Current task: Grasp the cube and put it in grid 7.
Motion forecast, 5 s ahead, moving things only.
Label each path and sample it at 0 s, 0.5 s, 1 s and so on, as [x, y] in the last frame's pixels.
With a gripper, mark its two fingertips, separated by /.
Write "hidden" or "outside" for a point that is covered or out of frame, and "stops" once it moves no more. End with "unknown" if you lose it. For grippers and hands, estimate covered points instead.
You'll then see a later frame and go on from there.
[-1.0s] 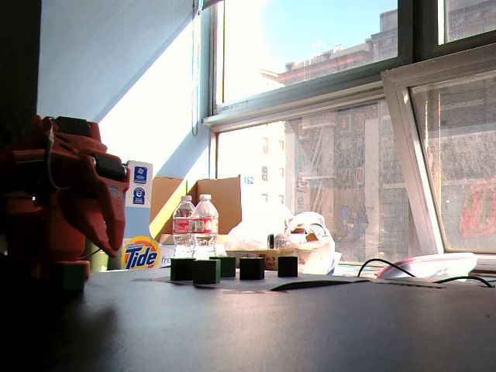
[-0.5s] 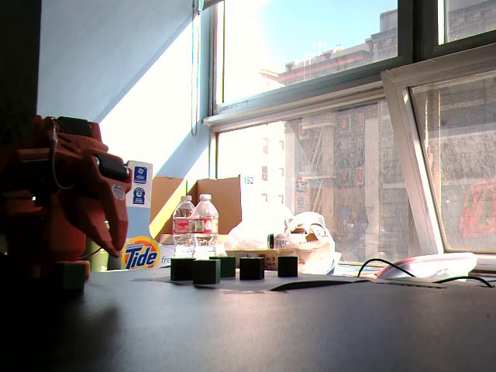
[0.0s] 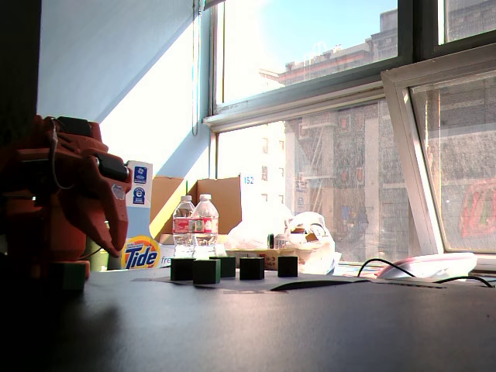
green cube: [67, 277] [67, 277] [67, 277] [67, 277] [67, 277] [67, 277] [67, 277] [79, 246] [220, 176] [246, 215] [251, 250]
orange robot gripper: [116, 257]/[120, 252] [116, 257]/[120, 252] [106, 257]/[111, 253] [82, 254]/[99, 246] [59, 243]/[106, 228] [49, 261]/[110, 245] [44, 278]/[93, 271] [60, 256]/[96, 246] [213, 187]/[231, 171] [243, 222]/[256, 208] [246, 255]/[260, 243]

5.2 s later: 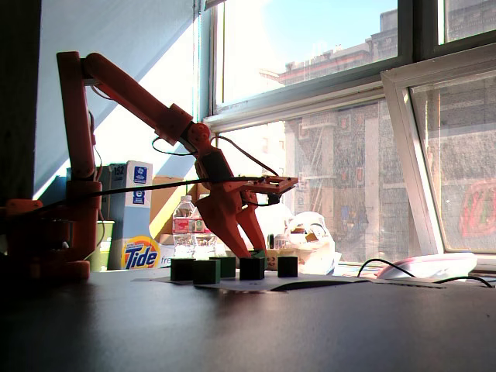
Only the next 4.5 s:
green cube: [254, 261] [265, 264] stops
orange robot gripper: [249, 266]/[263, 254] [260, 257]/[277, 248] [279, 207]/[303, 198] [194, 138]/[205, 131] [111, 159]/[116, 154] [105, 218]/[110, 214] [111, 257]/[116, 252] [115, 274]/[120, 268] stops

